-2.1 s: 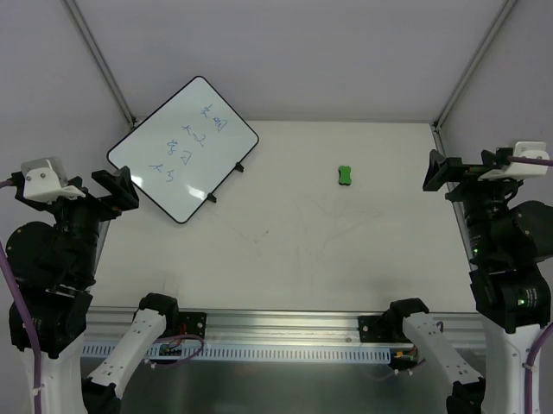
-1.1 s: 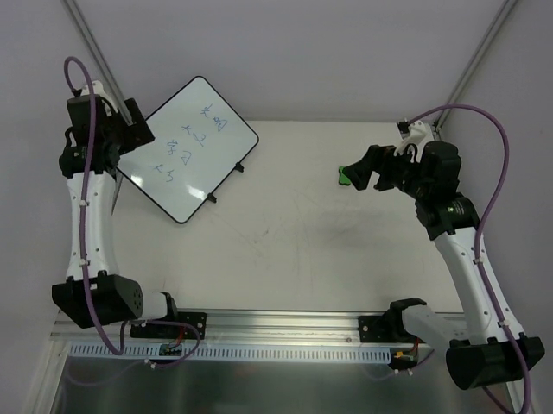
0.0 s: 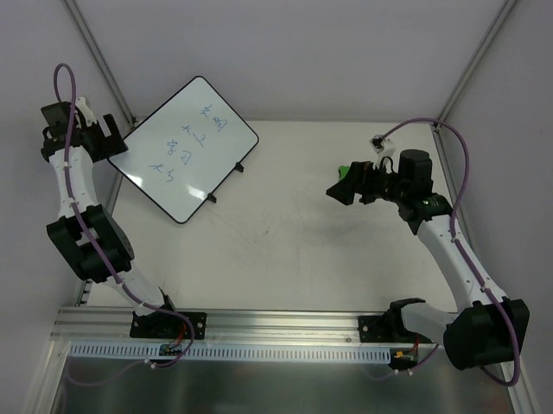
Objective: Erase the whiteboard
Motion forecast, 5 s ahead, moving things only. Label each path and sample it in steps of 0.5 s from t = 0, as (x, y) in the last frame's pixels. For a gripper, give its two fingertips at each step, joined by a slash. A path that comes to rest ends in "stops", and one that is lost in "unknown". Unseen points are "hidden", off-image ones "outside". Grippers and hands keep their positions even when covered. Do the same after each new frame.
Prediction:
robot's left gripper: (99, 156)/(127, 147) (112, 168)/(136, 157) (118, 171)/(140, 162) (123, 178)/(139, 170) (132, 171)/(139, 168) (143, 173)/(146, 171) (152, 176)/(153, 176) (155, 179)/(156, 179) (149, 169)/(149, 169) (139, 160)/(140, 159) (156, 153)/(156, 152)
robot's right gripper: (327, 191)/(347, 187) (325, 201)/(344, 195) (324, 203)/(343, 196) (323, 206)/(340, 198) (321, 208)/(337, 200) (319, 210)/(334, 202) (317, 212)/(332, 204) (314, 215)/(328, 206) (314, 215)/(328, 205) (314, 214)/(328, 204) (317, 200)/(337, 193)

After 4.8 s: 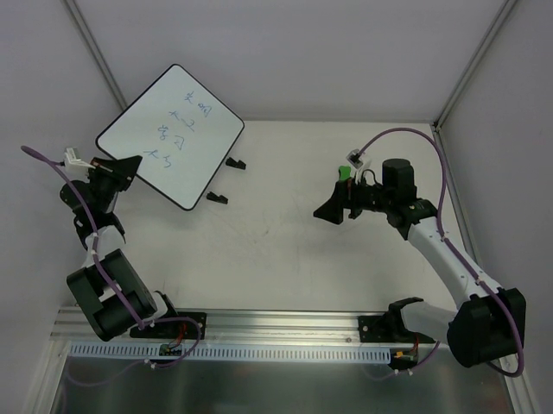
black-framed whiteboard: (175, 137) (209, 156) (244, 174) (250, 181) (253, 188) (255, 193) (257, 193) (259, 194) stops
green eraser: (345, 175) (345, 175) (345, 175) (345, 175) (345, 175) (345, 176) (311, 160) (267, 174) (233, 191) (275, 190) (249, 197)
robot's left gripper: (138, 155)/(138, 154) (181, 157)/(182, 157) (202, 177)/(202, 177) (204, 184)/(205, 184) (206, 189)/(206, 189) (207, 192)/(208, 191) (209, 189)/(209, 189) (212, 191)/(213, 191) stops
robot's right gripper: (314, 213)/(329, 203) (332, 175)/(358, 176) (336, 168)/(362, 172) (341, 167)/(361, 171) (341, 174)/(354, 176) (347, 176)/(348, 176) (309, 158)/(312, 158) (263, 175)/(266, 174) (227, 194)/(230, 192) (286, 186)/(290, 186) (249, 196)/(253, 195)

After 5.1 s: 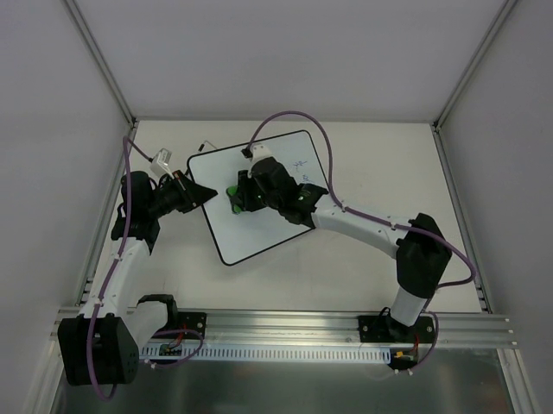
black-framed whiteboard: (262, 195) (262, 194) (260, 191) (258, 187) (258, 187) (257, 186) stops
green eraser: (235, 199) (253, 201) (261, 203) (239, 206) (269, 201) (237, 213) (245, 210) (282, 184) (263, 167) (271, 163) (289, 172)
robot's left gripper: (215, 192)/(216, 192) (215, 192)/(216, 192) (215, 191)/(216, 190) (213, 189)/(214, 188) (214, 190)/(215, 190) (214, 190)/(215, 190) (214, 191)/(215, 191) (219, 199)/(220, 198) (221, 209)/(222, 209) stops
robot's right gripper: (234, 200)/(238, 198) (254, 200)/(259, 200) (266, 200)/(270, 199) (217, 213)/(222, 211) (273, 200)/(277, 200) (238, 212)/(242, 211) (238, 213)/(242, 212) (297, 178)/(302, 179) (262, 167)/(266, 166) (270, 162)/(274, 163) (288, 172)/(292, 173)

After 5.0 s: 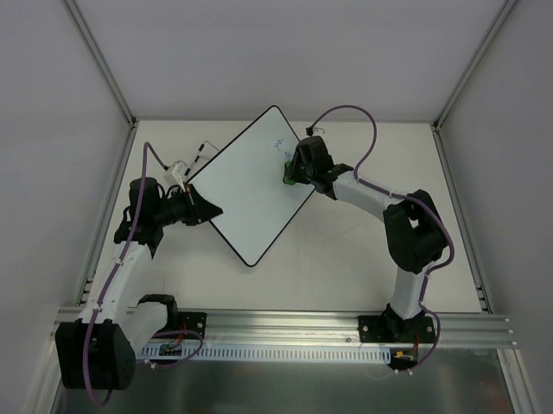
green eraser: (289, 173) (276, 143) (301, 164) (287, 149) (278, 141) (279, 139) (280, 137) (294, 143) (284, 135) (295, 142) (332, 173)
robot's right gripper: (288, 172)/(292, 173) (270, 135)/(274, 136) (304, 168)/(308, 170) (281, 141)/(285, 142) (296, 156)/(299, 158) (295, 152)/(299, 153) (275, 137)/(279, 138) (301, 147)/(304, 149) (279, 132)/(283, 133) (287, 138)/(291, 140) (338, 171)/(342, 173)

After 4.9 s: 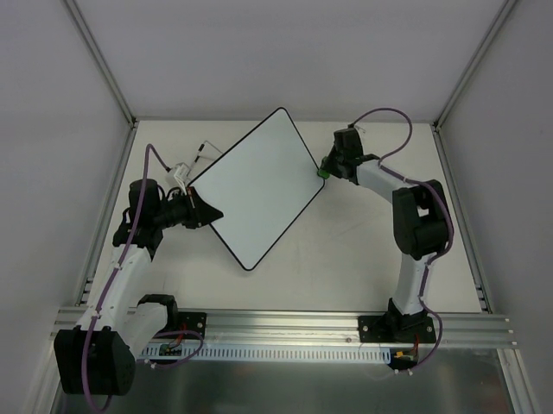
black-framed whiteboard: (257, 188) (255, 184) (249, 175) (237, 162) (222, 139) (207, 130) (198, 130) (197, 135) (199, 138) (202, 140) (203, 142)
green eraser: (326, 168) (356, 189) (362, 193) stops
robot's left gripper: (222, 212)/(222, 212) (220, 207)/(220, 207) (215, 193)/(216, 193) (204, 170)/(205, 170) (193, 146)/(194, 146) (181, 130)/(182, 130) (168, 127)/(168, 127) (169, 140)/(170, 140) (172, 150)/(172, 150) (178, 165)/(179, 165) (179, 172)/(180, 172)
robot's right gripper: (325, 166)/(329, 168) (360, 187)/(368, 191) (356, 182)/(381, 194) (353, 186)/(378, 197) (348, 189)/(373, 200) (345, 191)/(370, 201) (343, 190)/(368, 200) (342, 191)/(366, 200) (341, 195)/(365, 205) stops

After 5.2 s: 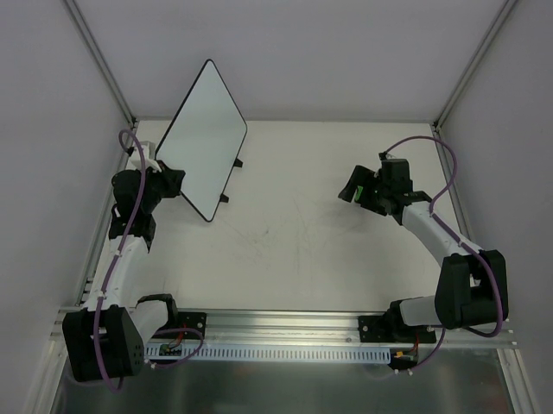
black-framed whiteboard: (203, 142) (199, 146) (193, 151) (184, 157) (181, 160) stops
robot's left gripper: (179, 173)/(180, 173) (176, 178)/(177, 178) (174, 185)/(175, 185) (154, 198)/(167, 193) (145, 205)/(167, 197) (142, 211)/(171, 202) (140, 208)/(170, 199) (134, 200)/(165, 191) (128, 199)/(160, 190) (119, 198)/(154, 188) (82, 152)/(129, 145)
robot's right gripper: (340, 195)/(364, 204) (340, 198)/(364, 207) (340, 200)/(363, 209) (339, 201)/(362, 210) (338, 202)/(361, 212) (338, 202)/(361, 212) (337, 202)/(360, 212) (338, 200)/(361, 210) (341, 193)/(364, 203) (355, 171)/(381, 181) (417, 118)/(460, 122)

